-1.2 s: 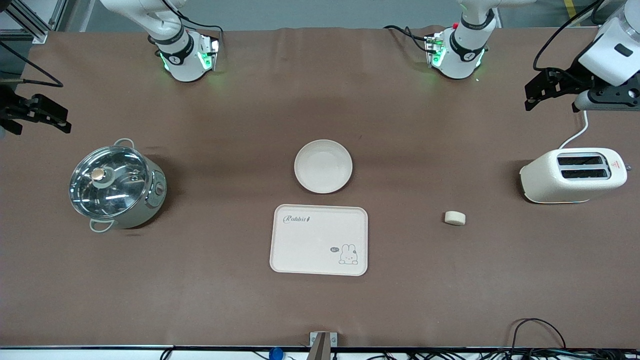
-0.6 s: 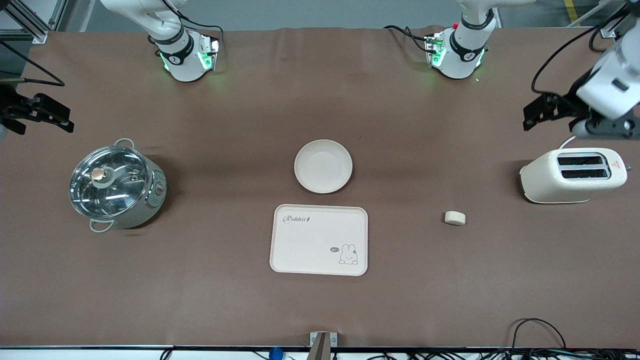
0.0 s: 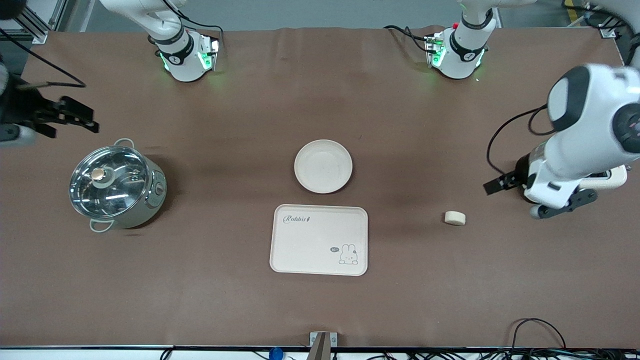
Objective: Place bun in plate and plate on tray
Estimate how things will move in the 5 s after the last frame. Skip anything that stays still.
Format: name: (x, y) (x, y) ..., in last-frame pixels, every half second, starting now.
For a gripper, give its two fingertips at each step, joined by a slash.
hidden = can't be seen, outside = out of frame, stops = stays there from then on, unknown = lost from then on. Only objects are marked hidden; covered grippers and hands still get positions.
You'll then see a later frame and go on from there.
small white bun: (455, 218) (455, 218) (454, 218) (435, 212) (424, 208) hidden hidden hidden (332, 179) (323, 203) (311, 239)
round cream plate: (323, 166) (323, 166) (323, 166) (323, 166) (323, 166) (323, 166) (323, 166) (323, 166) (327, 171) (327, 186) (306, 219)
robot's left gripper: (488, 190)/(519, 179) (462, 218)/(483, 201) (449, 229)/(465, 212) (448, 223)/(454, 217) (381, 198)/(387, 192) (332, 168)/(340, 162) (322, 173)/(339, 158) (342, 191)/(365, 174) (435, 203)/(468, 190) (509, 169)/(552, 164) (542, 120)/(587, 120)
robot's right gripper: (58, 134)/(97, 130) (156, 163)/(181, 158) (253, 168)/(274, 166) (278, 173)/(299, 173) (281, 171)/(302, 170) (285, 168)/(307, 165) (286, 167)/(307, 164) (291, 168)/(303, 167) (293, 172)/(294, 172) (298, 188)/(299, 188) (274, 226)/(275, 225)

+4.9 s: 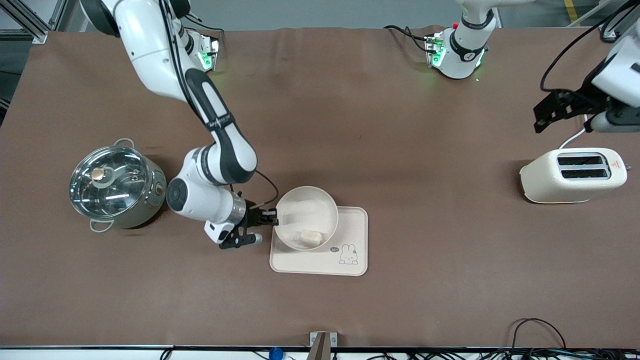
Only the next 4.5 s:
small white bun: (311, 238) (313, 242) (316, 248) (319, 253) stops
round cream plate: (306, 218) (305, 223) (309, 229) (312, 234) stops
robot's left gripper: (538, 129)/(584, 129) (534, 110)/(578, 110) (529, 109)/(573, 110) (527, 110)/(570, 111) stops
robot's right gripper: (276, 223)/(276, 223) (275, 232)/(276, 231) (279, 243)/(280, 243) (281, 248)/(282, 248) (285, 246)/(287, 246) (268, 245)/(286, 240) (208, 216)/(231, 209) (105, 180)/(135, 177) (35, 121)/(73, 121) (15, 104)/(57, 103)

